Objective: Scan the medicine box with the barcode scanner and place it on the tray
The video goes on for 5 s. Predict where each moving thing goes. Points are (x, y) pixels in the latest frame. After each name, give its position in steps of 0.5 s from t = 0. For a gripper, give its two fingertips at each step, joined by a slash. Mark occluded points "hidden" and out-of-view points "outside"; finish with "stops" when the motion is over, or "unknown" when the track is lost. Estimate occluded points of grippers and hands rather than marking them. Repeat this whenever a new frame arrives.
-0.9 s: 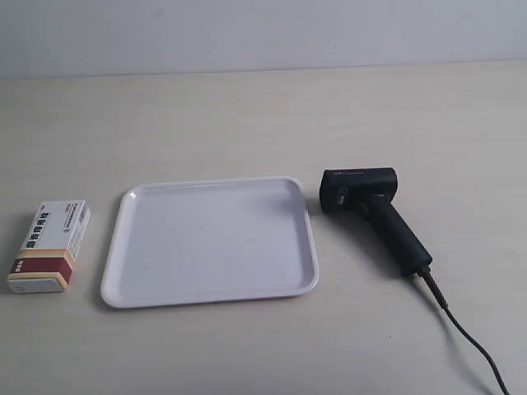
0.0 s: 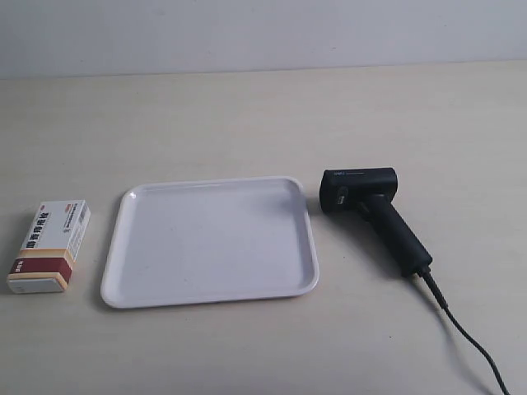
white and red medicine box: (49, 245) (49, 245) (49, 245) (49, 245) (73, 233) (132, 201) (195, 199) (198, 205) (199, 208) (203, 214) (188, 230)
black handheld barcode scanner: (377, 212) (377, 212) (377, 212) (377, 212) (377, 212) (377, 212) (377, 212) (376, 210) (390, 193) (409, 192) (385, 207)
robot's left gripper: outside outside outside/(51, 216) (22, 229)/(93, 242) (47, 233)/(87, 243) (88, 184)/(119, 207) (210, 186)/(218, 225) (208, 189)/(215, 229) (204, 191)/(212, 230) (209, 195)/(214, 236) (200, 213)/(212, 246)
robot's right gripper: outside outside (509, 101)/(509, 101) (475, 105)/(475, 105) (475, 104)/(475, 104) (452, 120)/(453, 120) (353, 203)/(413, 192) (342, 214)/(388, 198) (365, 195)/(404, 172) (382, 195)/(420, 166) (362, 206)/(401, 186)

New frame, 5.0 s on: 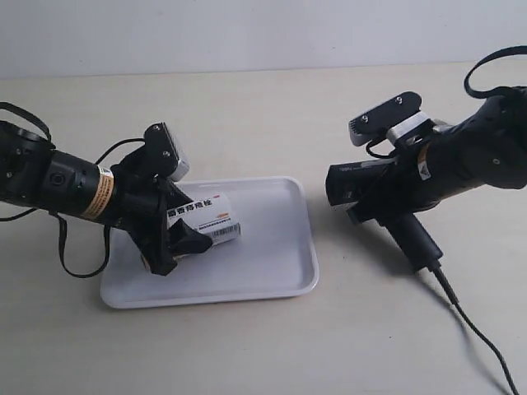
robot's left gripper: (200, 213)/(212, 246) (194, 206)/(216, 261) (124, 130)/(127, 133) outside outside outside outside stops
robot's right gripper: (362, 206)/(401, 186) (348, 218)/(393, 199) (453, 20)/(465, 16) (496, 107)/(496, 106) (496, 108)/(496, 107) (496, 108)/(496, 108) (494, 109)/(495, 109) (494, 108)/(495, 108) (495, 110)/(495, 110) (507, 207)/(508, 207) outside

